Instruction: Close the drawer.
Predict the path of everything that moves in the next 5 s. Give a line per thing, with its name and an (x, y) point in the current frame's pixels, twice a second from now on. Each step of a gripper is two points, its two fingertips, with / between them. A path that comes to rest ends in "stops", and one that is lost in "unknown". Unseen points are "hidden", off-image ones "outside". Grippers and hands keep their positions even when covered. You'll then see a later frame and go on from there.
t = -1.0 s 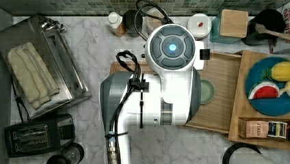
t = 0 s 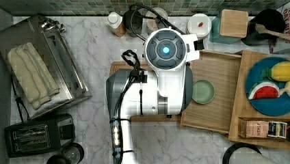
wooden drawer with black handle: (210, 90) (210, 90) (210, 90) (210, 90) (210, 90) (210, 90) (210, 90) (210, 90) (211, 91) (216, 91) (227, 93)
small green bowl: (203, 92) (203, 92) (203, 92) (203, 92) (203, 92) (203, 92) (203, 92) (203, 92) (203, 92) (208, 93) hidden
gripper: (164, 56)/(160, 53) (160, 61)/(157, 59) (157, 68)/(153, 67) (155, 70)/(151, 69) (158, 69)/(155, 68) (163, 70)/(159, 69) (173, 75)/(169, 73) (173, 78)/(170, 77) (173, 80)/(169, 78) (177, 80)/(173, 79) (188, 83)/(185, 82)

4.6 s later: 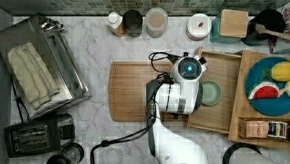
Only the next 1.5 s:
wooden drawer with black handle: (217, 92) (229, 93) (242, 95) (254, 97)
gripper: (179, 81)/(175, 80) (192, 83)/(188, 83) (219, 88)/(215, 88) (221, 89)/(218, 88)

